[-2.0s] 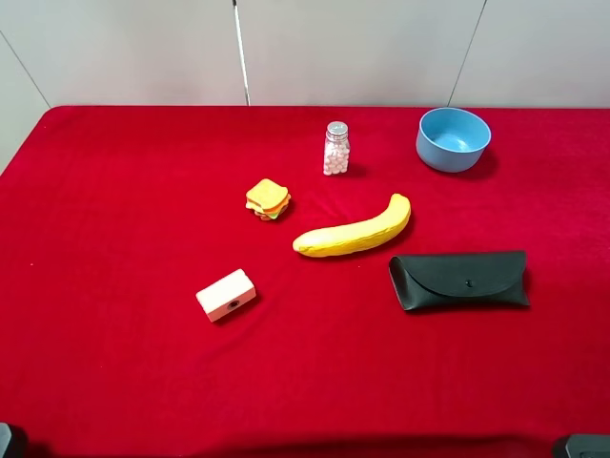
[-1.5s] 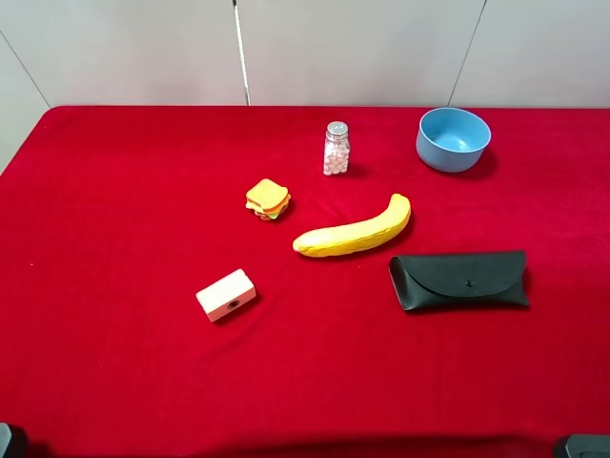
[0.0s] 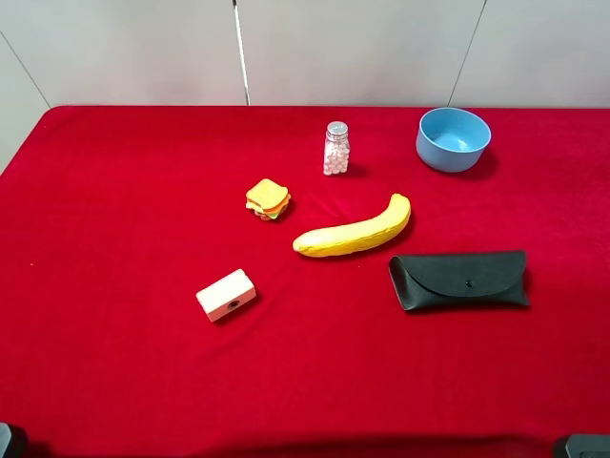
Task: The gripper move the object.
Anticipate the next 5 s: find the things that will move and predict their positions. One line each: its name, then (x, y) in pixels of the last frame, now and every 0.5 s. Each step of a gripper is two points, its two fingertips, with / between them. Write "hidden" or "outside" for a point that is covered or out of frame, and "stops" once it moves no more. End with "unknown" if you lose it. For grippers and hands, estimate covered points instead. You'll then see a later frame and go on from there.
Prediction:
black robot gripper: outside (544, 137)/(547, 115) (452, 124)/(451, 104) (395, 103)/(392, 85) (359, 94)/(355, 78) (334, 98)/(329, 84) (312, 118)/(308, 106) (309, 138)/(304, 125) (311, 151)/(306, 136) (314, 164)/(307, 147) (317, 171)/(311, 152)

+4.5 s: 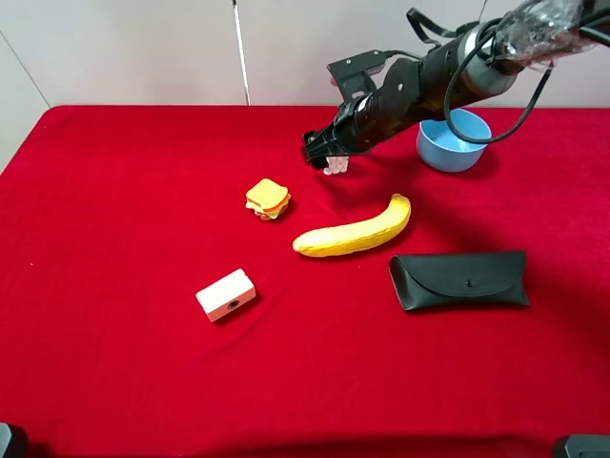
glass shaker with silver lid and pink candies: (336, 148) (336, 148) (337, 148) (337, 147) (336, 137) (335, 126) (345, 131) (355, 181) (327, 237) (312, 279) (312, 307)
black robot gripper: (314, 164)/(307, 148) (317, 172)/(311, 153) (324, 168)/(319, 152) (331, 164)/(326, 150) (330, 154)/(325, 140) (329, 144)/(324, 130) (339, 151)/(334, 136) (347, 203)/(343, 185) (318, 266)/(312, 246) (305, 311)/(297, 291) (307, 339)/(298, 319)

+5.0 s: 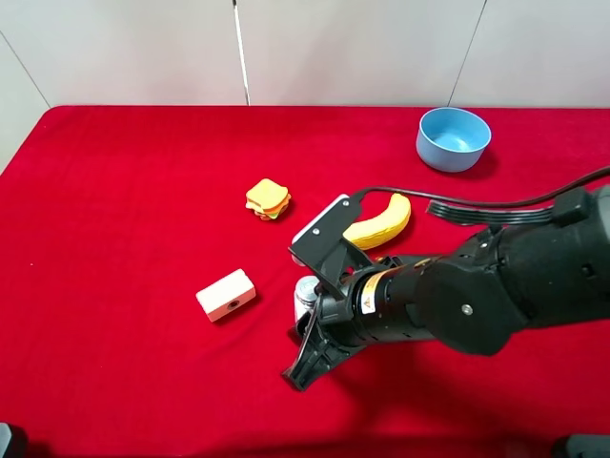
glass shaker with silver lid and pink candies: (312, 309) (315, 316) (317, 319) (317, 320) (319, 323) stops
black robot gripper: (307, 342)/(298, 322) (311, 347)/(303, 327) (313, 349)/(304, 329) (313, 349)/(304, 329) (299, 356)/(295, 335) (279, 341)/(272, 322) (263, 320)/(253, 302) (301, 325)/(292, 306) (435, 339)/(423, 319) outside outside

